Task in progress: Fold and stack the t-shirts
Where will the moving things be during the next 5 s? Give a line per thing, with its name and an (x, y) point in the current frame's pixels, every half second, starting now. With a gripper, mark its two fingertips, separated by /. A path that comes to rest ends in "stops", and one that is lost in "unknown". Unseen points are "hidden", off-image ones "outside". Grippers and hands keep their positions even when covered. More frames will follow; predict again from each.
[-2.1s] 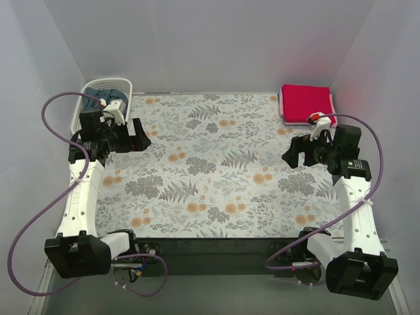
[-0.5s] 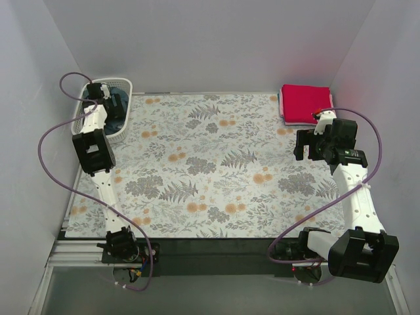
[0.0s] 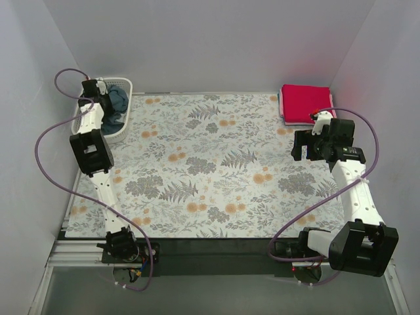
blue-grey t-shirt: (105, 110) (106, 109) (106, 108) (106, 108) (99, 88) (154, 81) (186, 120) (202, 168) (202, 168) (205, 160) (210, 162)
robot's left gripper: (110, 112)/(113, 112) (98, 100)/(112, 97) (106, 110)/(114, 108) (105, 92)/(106, 91) (87, 31)/(89, 31) outside (132, 89)/(145, 83) (156, 141)/(168, 142) (171, 160)/(183, 165) (168, 142)/(169, 143) (148, 196)/(151, 199)
robot's right gripper: (293, 152)/(314, 150) (292, 151)/(313, 149) (291, 153)/(312, 151) (290, 154)/(311, 151) (289, 154)/(309, 151) (289, 152)/(310, 149) (287, 156)/(307, 151) (268, 173)/(281, 169) (247, 191)/(255, 188) (265, 166)/(265, 166) (277, 184)/(277, 184)

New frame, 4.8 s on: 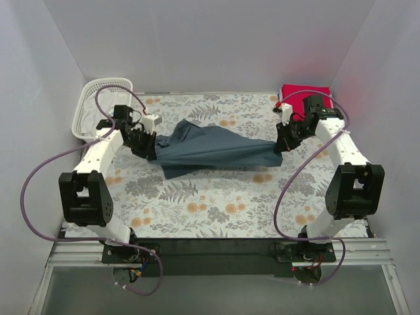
blue-grey t-shirt: (209, 149) (211, 190) (211, 190) (211, 190) (232, 124) (229, 100) (226, 130) (224, 161) (224, 161) (221, 158) (219, 156)
robot's left gripper: (155, 158)/(156, 159) (146, 182)/(155, 191) (185, 139)/(196, 144) (203, 148)/(205, 149) (178, 76)/(179, 77) (153, 44)/(154, 45) (148, 159)/(154, 168) (157, 162)/(163, 168) (167, 161)/(173, 162) (153, 139)/(160, 141) (188, 134)/(195, 138)
robot's right gripper: (275, 151)/(275, 151) (285, 187)/(285, 187) (288, 181)/(288, 181) (289, 181)/(289, 181) (304, 102)/(304, 102) (312, 69)/(312, 69) (296, 177)/(304, 157) (293, 163)/(298, 155) (290, 172)/(294, 168) (285, 156)/(291, 153) (282, 174)/(289, 170)

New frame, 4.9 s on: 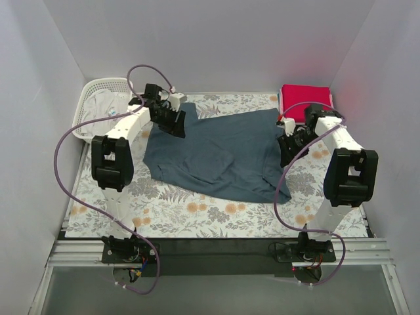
blue-grey t-shirt: (219, 156) (219, 156) (219, 156) (219, 156) (219, 156) (219, 156) (219, 156) (227, 156) (227, 163) (225, 169) (224, 171)
robot's left gripper: (177, 133)/(185, 137) (195, 141)/(202, 144) (201, 142)/(208, 144) (206, 140)/(212, 142) (210, 142)/(213, 143) (208, 144)/(208, 144) (205, 146)/(206, 147) (179, 189)/(180, 190) (185, 209)/(185, 210) (181, 217)/(181, 224) (163, 179)/(167, 179)
robot's right gripper: (281, 166)/(288, 163) (279, 179)/(286, 174) (280, 186)/(287, 182) (281, 186)/(286, 183) (282, 186)/(287, 183) (282, 184)/(289, 180) (284, 182)/(284, 182) (304, 193)/(304, 193) (315, 199)/(315, 199) (316, 207)/(323, 203) (310, 182)/(314, 180)

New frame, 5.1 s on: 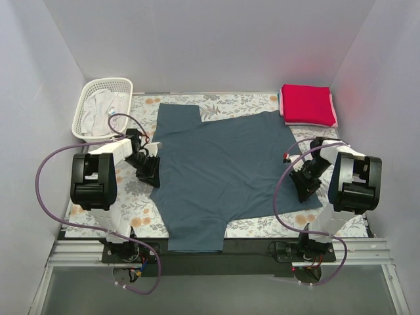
blue-grey t-shirt: (224, 171) (216, 175) (213, 177) (213, 182) stops
robot's left gripper: (156, 186)/(159, 186) (144, 176)/(148, 176) (147, 172)/(151, 172) (145, 188)/(149, 189) (147, 141)/(153, 143) (157, 111)/(163, 111) (158, 109)/(164, 109) (160, 111)/(167, 111) (166, 110)/(174, 112) (165, 105)/(173, 107) (170, 108)/(174, 109)
robot's right gripper: (300, 202)/(303, 200) (290, 218)/(292, 216) (281, 185)/(283, 182) (282, 198)/(285, 195) (290, 139)/(297, 136) (283, 137)/(289, 136) (279, 133)/(286, 132) (282, 132)/(283, 131) stops

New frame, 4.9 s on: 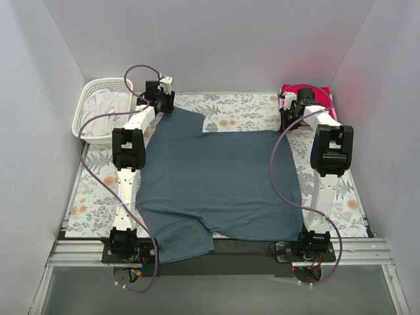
blue-grey t-shirt: (213, 185) (213, 185) (214, 184) (215, 187) (215, 194) (215, 199) stops
robot's left gripper: (168, 107)/(174, 109) (172, 109)/(173, 109) (165, 97)/(166, 97) (161, 112)/(163, 113) (156, 127)/(158, 128) (154, 148)/(156, 149) (152, 170)/(154, 171) (151, 170)/(153, 170) (149, 169)/(151, 170) (149, 185)/(150, 186) (152, 179)/(157, 184)
robot's right gripper: (280, 131)/(280, 131) (280, 133)/(280, 133) (282, 127)/(282, 127) (286, 127)/(286, 127) (287, 130)/(287, 130) (290, 141)/(290, 141) (289, 158)/(289, 158) (290, 160)/(290, 160) (291, 164)/(291, 164) (291, 171)/(291, 171) (292, 159)/(299, 154)

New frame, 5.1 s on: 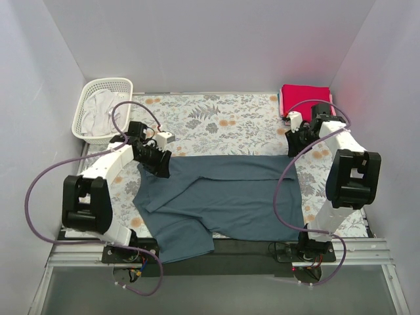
robot's left gripper: (163, 172)/(169, 176) (170, 173)/(177, 175) (177, 174)/(179, 175) (186, 188)/(187, 189) (182, 189)/(185, 193) (185, 186)/(190, 190) (185, 198)/(189, 203) (186, 198)/(187, 199) (194, 204)/(195, 205) (192, 184)/(199, 189) (157, 164)/(162, 165)
robot's right gripper: (289, 156)/(292, 154) (286, 163)/(289, 162) (286, 163)/(289, 162) (286, 163)/(289, 161) (286, 161)/(289, 160) (286, 161)/(288, 160) (286, 162)/(288, 161) (286, 163)/(288, 162) (286, 163)/(288, 162) (286, 163)/(287, 162) (283, 165)/(284, 164)

